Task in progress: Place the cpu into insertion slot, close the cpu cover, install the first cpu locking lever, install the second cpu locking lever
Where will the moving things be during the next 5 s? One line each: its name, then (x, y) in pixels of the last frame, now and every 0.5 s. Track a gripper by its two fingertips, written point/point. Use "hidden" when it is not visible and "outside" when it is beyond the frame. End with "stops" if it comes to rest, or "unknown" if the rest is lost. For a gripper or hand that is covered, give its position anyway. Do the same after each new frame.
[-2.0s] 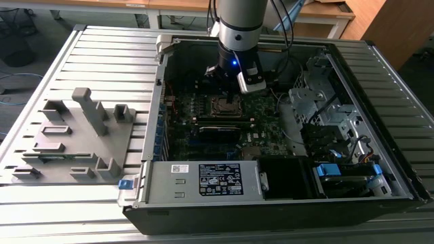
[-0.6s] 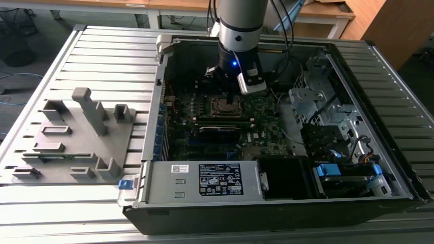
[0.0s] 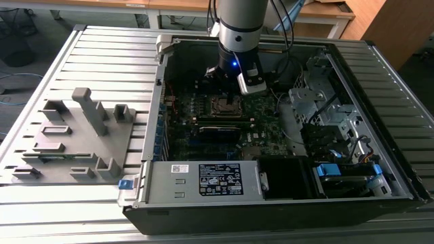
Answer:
gripper: (232, 102)/(232, 102) (232, 103)/(232, 103) (232, 104)/(232, 104) (233, 105)/(232, 105) (233, 107)/(233, 107) (232, 107)/(232, 107) (230, 107)/(230, 107) (229, 107)/(228, 107) (228, 107)/(228, 107) (227, 108)/(227, 108) (225, 108)/(224, 108)

